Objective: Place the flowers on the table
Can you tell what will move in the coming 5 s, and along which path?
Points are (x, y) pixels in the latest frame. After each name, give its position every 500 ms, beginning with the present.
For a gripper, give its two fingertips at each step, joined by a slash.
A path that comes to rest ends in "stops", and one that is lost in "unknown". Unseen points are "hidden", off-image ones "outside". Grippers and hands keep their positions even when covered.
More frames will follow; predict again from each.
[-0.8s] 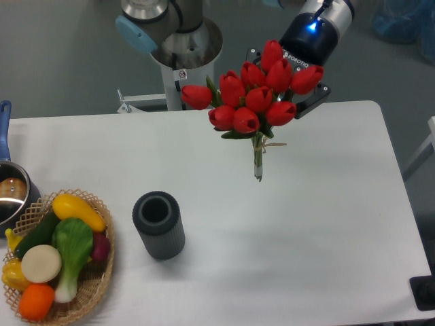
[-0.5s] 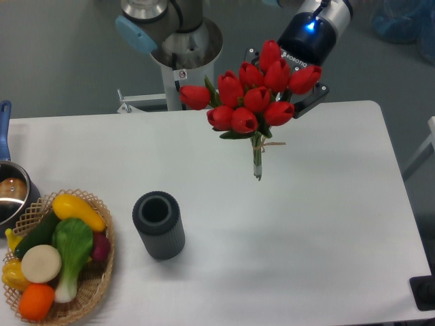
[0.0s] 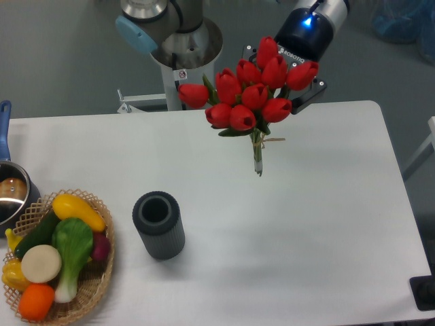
red tulip bouquet: (250, 101) (253, 120) (255, 144) (259, 166) (262, 182) (259, 202) (261, 220) (263, 229) (265, 236) (267, 240) (268, 241)
gripper: (265, 126)/(241, 113) (275, 137)/(251, 128) (272, 157)/(250, 151) (279, 171)/(259, 165) (276, 189)/(258, 182) (268, 209)/(253, 201) (269, 229)/(254, 220) (274, 242)/(258, 233) (277, 244)/(258, 234) (288, 247)/(257, 230) (315, 222)/(275, 211)

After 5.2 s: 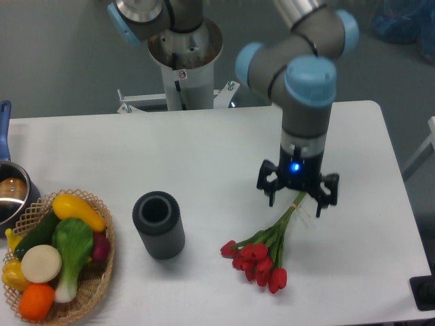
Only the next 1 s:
gripper: (314, 214)/(272, 204) (312, 161)/(266, 156) (330, 117)/(288, 110)

